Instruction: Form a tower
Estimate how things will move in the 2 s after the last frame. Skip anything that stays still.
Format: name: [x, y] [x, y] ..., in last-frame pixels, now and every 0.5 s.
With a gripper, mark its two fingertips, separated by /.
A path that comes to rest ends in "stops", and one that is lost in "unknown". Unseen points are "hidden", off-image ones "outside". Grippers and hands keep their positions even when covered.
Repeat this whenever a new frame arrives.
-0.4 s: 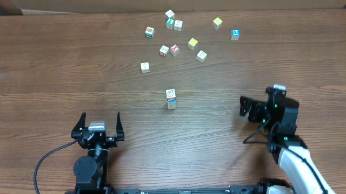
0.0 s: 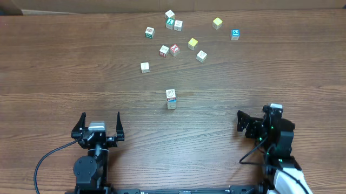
robot's right gripper: [239, 113]/[263, 116] [238, 117]/[262, 118] [239, 111]/[265, 108] [242, 110]/[268, 106] [242, 110]/[268, 106]

